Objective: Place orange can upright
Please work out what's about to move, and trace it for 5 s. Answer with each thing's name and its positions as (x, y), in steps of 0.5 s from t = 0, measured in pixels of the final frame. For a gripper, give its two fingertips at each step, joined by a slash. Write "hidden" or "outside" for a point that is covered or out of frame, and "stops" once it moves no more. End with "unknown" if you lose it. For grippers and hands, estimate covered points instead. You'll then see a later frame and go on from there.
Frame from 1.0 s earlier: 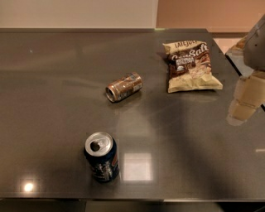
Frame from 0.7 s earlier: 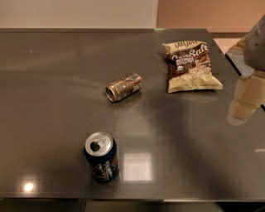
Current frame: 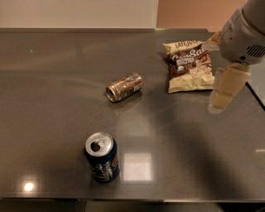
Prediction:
robot gripper: (214, 111)/(204, 47) (195, 105)/(179, 47) (179, 99)/(158, 46) (166, 97)/(142, 49) (154, 97)/(128, 55) (149, 98)/(120, 60) (141, 101)/(108, 66) (136, 105)/(102, 73) (131, 108)/(100, 81) (123, 103)/(106, 86) (122, 99)/(107, 83)

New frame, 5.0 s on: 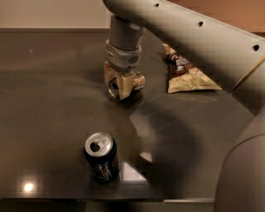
orange can: (127, 84) (127, 81) (128, 83) (129, 87) (130, 92) (131, 94) (133, 95) (135, 96) stops
robot gripper: (122, 99)/(107, 83) (120, 93)/(108, 74) (119, 91)/(109, 71) (119, 91)/(110, 72) (120, 92)/(114, 72) (125, 93)/(119, 73) (128, 93)/(123, 74) (130, 93)/(127, 74) (130, 92)/(128, 74) (130, 93)/(129, 75) (130, 94)/(129, 76)

